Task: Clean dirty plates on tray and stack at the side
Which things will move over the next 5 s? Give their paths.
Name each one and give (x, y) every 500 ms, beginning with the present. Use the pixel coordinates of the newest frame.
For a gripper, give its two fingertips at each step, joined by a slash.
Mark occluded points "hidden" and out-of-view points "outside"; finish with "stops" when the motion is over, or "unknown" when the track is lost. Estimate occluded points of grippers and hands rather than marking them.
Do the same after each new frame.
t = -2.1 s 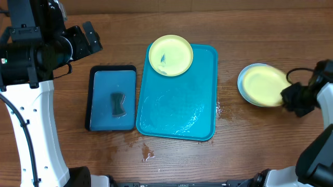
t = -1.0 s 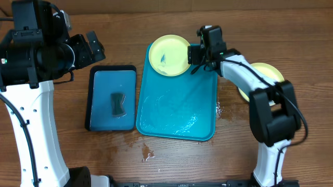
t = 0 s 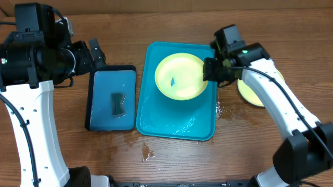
yellow plate: (181, 76) (174, 101) (174, 101) (174, 101) (174, 101) (174, 101) (174, 101) (168, 100) stops
dark green sponge: (118, 104) (118, 104) (118, 104) (119, 106) (110, 98) (114, 104) (109, 89) (143, 72) (163, 93) (158, 99) (178, 98)
robot's left gripper: (74, 69)/(104, 57) (82, 85)/(108, 76) (110, 101)/(128, 97) (118, 104)/(123, 103) (111, 96)/(111, 96) (112, 101)/(113, 101) (108, 83)/(109, 83) (146, 65)/(146, 65) (173, 96)/(173, 96) (150, 95)/(150, 95) (184, 95)/(184, 95)
robot's right gripper: (208, 77)/(208, 77) (195, 106)/(199, 108) (192, 85)/(203, 86) (194, 90)/(205, 91) (202, 85)/(212, 87) (202, 90)/(212, 93) (194, 97)/(203, 99) (190, 104)/(190, 104) stops

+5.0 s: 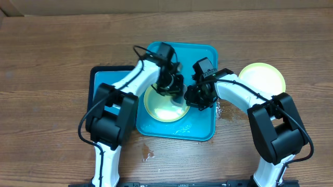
yellow plate: (166, 100) (167, 101) (166, 101) (166, 101) (167, 98) (157, 86) (115, 78) (111, 78) stops
dark green sponge: (178, 98) (172, 110) (150, 101) (129, 85) (119, 97) (121, 98) (121, 98) hidden hidden hidden hidden
robot's left gripper: (184, 95)/(184, 95) (170, 108)/(170, 108) (146, 95)/(146, 95) (132, 78)/(132, 78) (112, 94)/(123, 92) (86, 67)/(106, 57) (60, 56)/(85, 42) (50, 58)/(80, 43) stops
robot's right gripper: (189, 105)/(189, 105) (190, 106)/(190, 106) (189, 106)/(189, 106) (189, 106)/(189, 106) (189, 106)/(190, 106) (182, 78)/(182, 78) (141, 69)/(141, 69) (135, 74)/(135, 74) stops

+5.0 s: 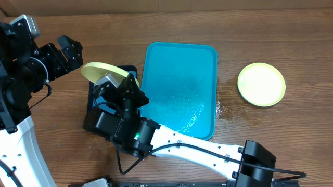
yellow plate: (110, 76) (134, 58) (224, 52) (257, 84) (258, 86) (257, 86) (248, 91) (247, 93) (260, 85) stops
robot's left gripper: (51, 61)/(80, 46) (51, 63)/(81, 48) (51, 64)/(80, 49) (52, 68)/(81, 53) stops
robot's right gripper: (135, 76)/(135, 76) (165, 57)/(166, 57) (273, 71)/(273, 71) (271, 100)/(275, 104) (263, 76)/(263, 76) (238, 97)/(238, 97) (238, 87)/(238, 87) (221, 103)/(221, 103) (236, 103)/(236, 103) (229, 80)/(230, 80) (241, 99)/(241, 99)

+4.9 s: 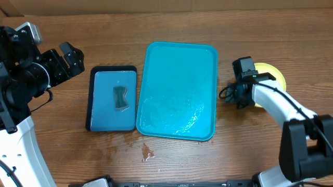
robot's left gripper: (53, 69)/(82, 54) (53, 69)/(82, 54) (53, 69)/(82, 54) (53, 69)/(82, 54) (52, 69)/(82, 54) (52, 69)/(82, 54) (52, 69)/(82, 54) (56, 72)/(88, 59) (86, 67)/(118, 66) (89, 101)/(120, 102) (93, 107)/(122, 108)
robot's right gripper: (236, 99)/(236, 99) (232, 89)/(233, 90) (203, 117)/(226, 103) (243, 101)/(274, 96) (246, 106)/(272, 106) stops

